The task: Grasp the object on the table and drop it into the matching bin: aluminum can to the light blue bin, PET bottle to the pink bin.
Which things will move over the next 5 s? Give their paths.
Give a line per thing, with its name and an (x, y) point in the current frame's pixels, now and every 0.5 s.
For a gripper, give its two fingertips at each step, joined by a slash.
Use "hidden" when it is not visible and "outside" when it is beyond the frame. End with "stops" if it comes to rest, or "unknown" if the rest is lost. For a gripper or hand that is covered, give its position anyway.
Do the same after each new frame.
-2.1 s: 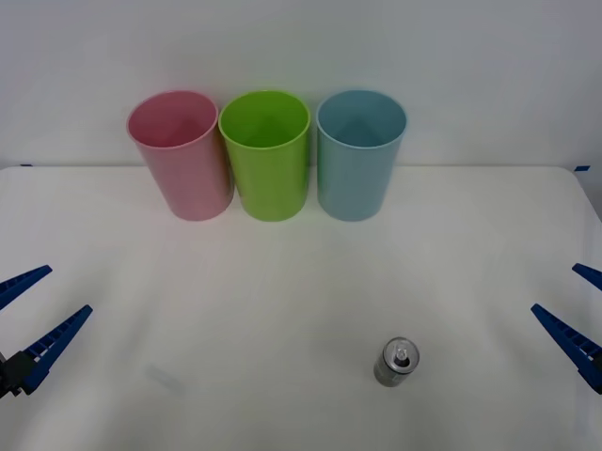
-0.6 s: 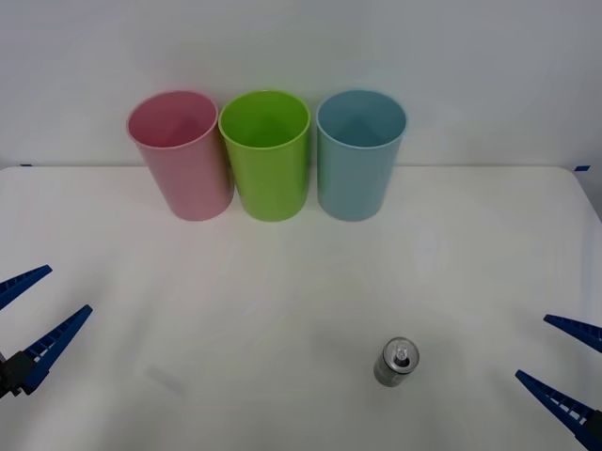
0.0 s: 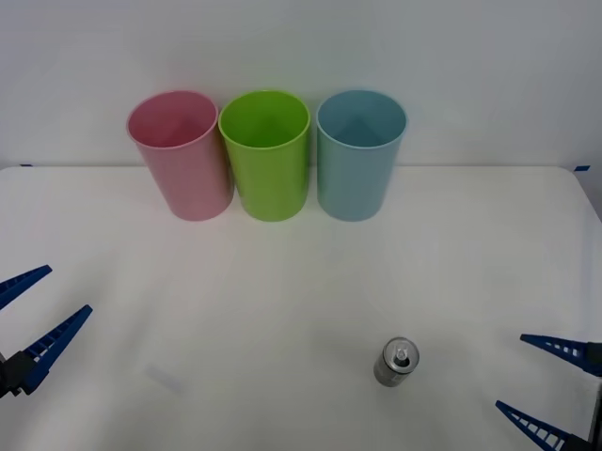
aluminum can: (396, 362) (396, 362) (396, 362) (396, 362) (396, 362) (396, 362) (395, 362) (390, 361) (395, 347) (411, 317) (433, 271)
robot's right gripper: (502, 400)/(525, 339) (471, 409)/(489, 348) (431, 402)/(451, 344) (400, 399)/(422, 343) (378, 393)/(402, 339) (363, 387)/(389, 334) (366, 376)/(383, 340) (374, 357)/(376, 354) (375, 343)/(377, 340) (388, 315)/(390, 312) (410, 264)/(412, 261)

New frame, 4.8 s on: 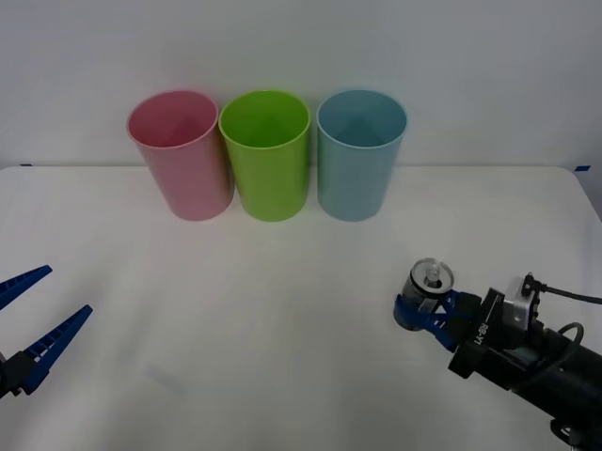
aluminum can: (423, 294) (448, 235) (468, 177) (452, 127) (418, 92) (386, 76) (375, 70) (365, 87) (357, 150) hidden hidden
robot's right gripper: (400, 286)/(402, 283) (427, 226)/(429, 223) (443, 165)/(446, 163) (429, 115)/(432, 113) (397, 80)/(400, 78) (367, 68)/(370, 67) (355, 57)/(358, 56) (354, 58)/(358, 58) (338, 62)/(378, 52) (343, 77)/(393, 59) (364, 115)/(412, 90)

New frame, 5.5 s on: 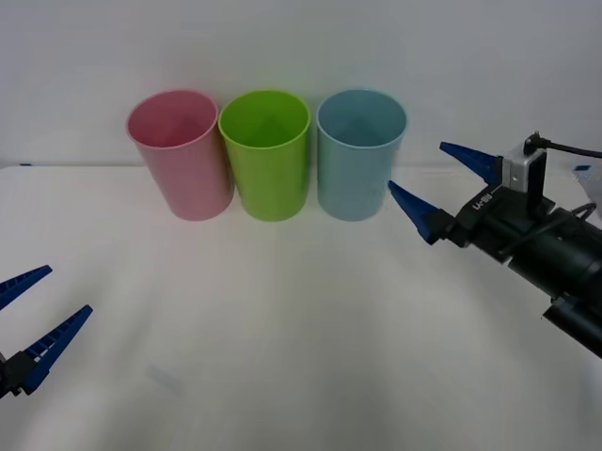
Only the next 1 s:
robot's right gripper: (392, 177)/(440, 143) (428, 244)/(471, 197) (465, 300)/(503, 243)

